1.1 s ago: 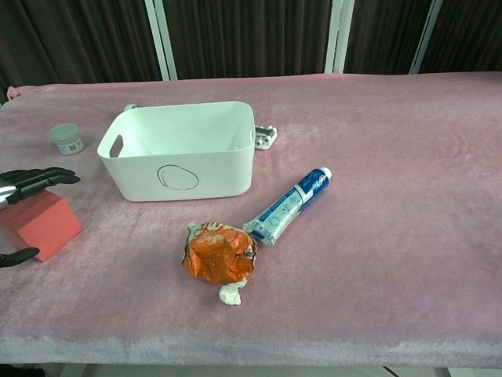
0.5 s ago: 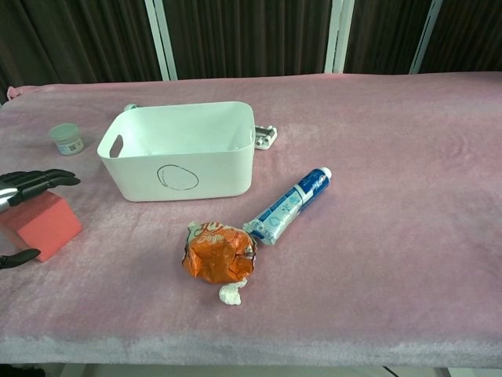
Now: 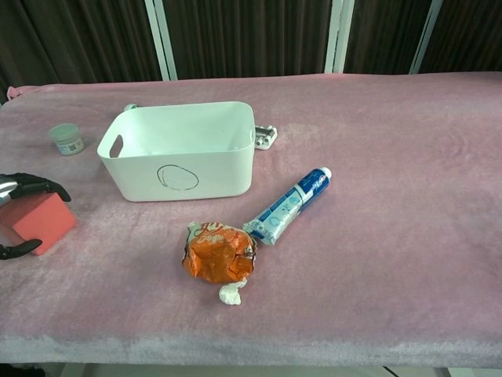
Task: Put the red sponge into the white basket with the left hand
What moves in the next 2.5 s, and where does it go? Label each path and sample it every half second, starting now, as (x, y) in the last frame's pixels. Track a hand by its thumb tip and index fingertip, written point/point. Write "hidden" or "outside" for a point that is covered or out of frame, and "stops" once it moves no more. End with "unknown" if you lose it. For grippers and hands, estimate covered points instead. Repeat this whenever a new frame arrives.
red sponge block: (34, 219) (12, 139) (105, 101) (153, 97) (154, 136) (152, 160)
left robot hand: (41, 242)/(69, 200) (14, 163)/(43, 115) (115, 124)/(134, 70) (165, 121)/(187, 55) (154, 129)/(179, 56) outside

